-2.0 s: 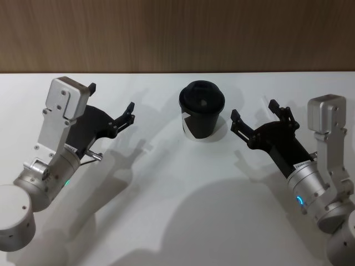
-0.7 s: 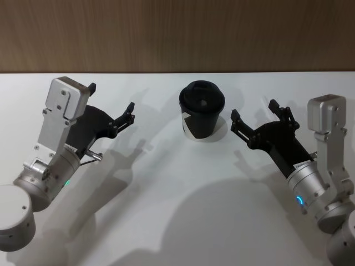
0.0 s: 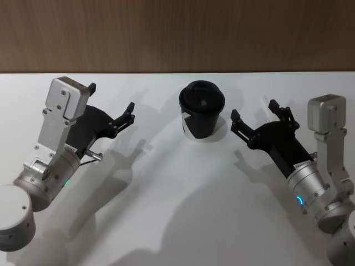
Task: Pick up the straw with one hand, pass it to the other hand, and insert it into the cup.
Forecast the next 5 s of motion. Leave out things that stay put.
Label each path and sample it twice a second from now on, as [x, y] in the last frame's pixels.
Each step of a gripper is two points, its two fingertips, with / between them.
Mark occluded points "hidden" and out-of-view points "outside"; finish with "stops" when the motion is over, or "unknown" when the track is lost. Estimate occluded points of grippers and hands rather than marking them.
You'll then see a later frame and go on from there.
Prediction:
robot's right gripper: [235, 112]/[272, 102] [247, 114]/[284, 105] [258, 128]/[294, 118] [262, 140]/[297, 131] [267, 148]/[302, 140] [271, 153]/[306, 145] [273, 154]/[307, 145] [274, 157]/[308, 148] [272, 159]/[306, 150] [271, 159]/[305, 150] [274, 157]/[299, 151]

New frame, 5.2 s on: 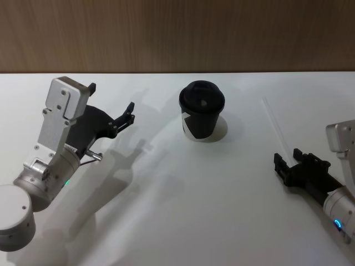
white plastic straw: [280, 134] [275, 134] [272, 125] [274, 104] [276, 82] [265, 62] [254, 55] [242, 52] [239, 51] stops
robot's left gripper: [94, 85]/[131, 104] [94, 85]/[131, 104] [94, 85]/[131, 104] [94, 85]/[131, 104] [94, 85]/[131, 104] [94, 85]/[131, 104] [94, 85]/[131, 104] [94, 85]/[131, 104] [99, 75]/[135, 97] [108, 60]/[144, 81] [129, 47]/[161, 64]
robot's right gripper: [277, 156]/[296, 151] [286, 155]/[290, 154] [287, 155]/[289, 155] [291, 142]/[292, 141] [295, 118]/[296, 118] [289, 99]/[291, 98] [278, 89]/[280, 88] [273, 86]/[274, 85] stops

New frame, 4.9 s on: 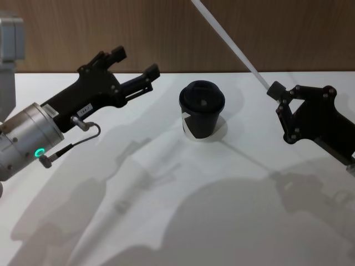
white plastic straw: [238, 51] [238, 51] [238, 51] [238, 51] [238, 51] [239, 51] [239, 51] [238, 51] [237, 51] [237, 55] [239, 63]
robot's left gripper: [123, 50]/[155, 69] [155, 36]/[180, 46] [192, 32]/[211, 30] [213, 29]/[227, 22] [223, 24]/[230, 16] [225, 21]/[226, 13] [225, 18]/[225, 13] [222, 18]/[222, 17] [221, 18]/[221, 18] [221, 21]/[221, 21] [221, 28]/[221, 28]
robot's right gripper: [271, 86]/[272, 85] [271, 86]/[272, 85] [271, 86]/[272, 85] [271, 86]/[272, 85] [271, 86]/[272, 85] [271, 86]/[272, 85] [271, 86]/[272, 85] [271, 86]/[272, 85] [269, 87]/[273, 82] [259, 94]/[278, 72] [252, 104]/[286, 64]

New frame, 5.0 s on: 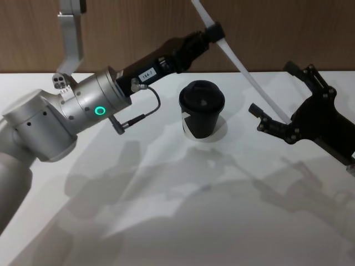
white plastic straw: [239, 63] [230, 60] [198, 32] [188, 21] [186, 26] [189, 35] [191, 42] [193, 45] [195, 46] [197, 47] [198, 49]
robot's left gripper: [221, 28]/[221, 28] [212, 26]/[213, 27] [194, 3]/[195, 4] outside outside [190, 7]/[191, 8] [194, 17]/[195, 18] [196, 21]/[197, 22] [197, 22]/[198, 24] [200, 24]/[201, 25] [201, 26]/[202, 28]

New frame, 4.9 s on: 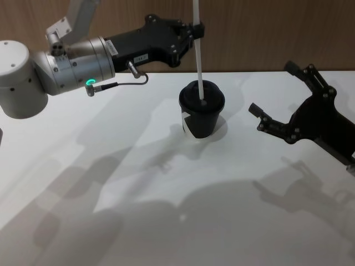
white plastic straw: [198, 48] [197, 50] [197, 52] [198, 55] [198, 66] [197, 88] [198, 97] [199, 100] stops
robot's left gripper: [201, 26]/[202, 27] [201, 29]/[202, 30] [201, 33]/[201, 34] [201, 36]/[202, 37] [202, 48]/[203, 49] [202, 50]/[208, 57] [198, 45]/[215, 65] [193, 46]/[215, 74] [183, 50]/[206, 77] [176, 51]/[201, 77] [172, 53]/[198, 79]
robot's right gripper: [252, 104]/[287, 64] [252, 104]/[287, 64] [252, 104]/[287, 64] [252, 104]/[287, 64] [252, 104]/[287, 64] [252, 104]/[287, 64] [252, 104]/[287, 64] [252, 102]/[288, 63] [251, 94]/[286, 62] [246, 85]/[281, 63] [246, 77]/[281, 61]

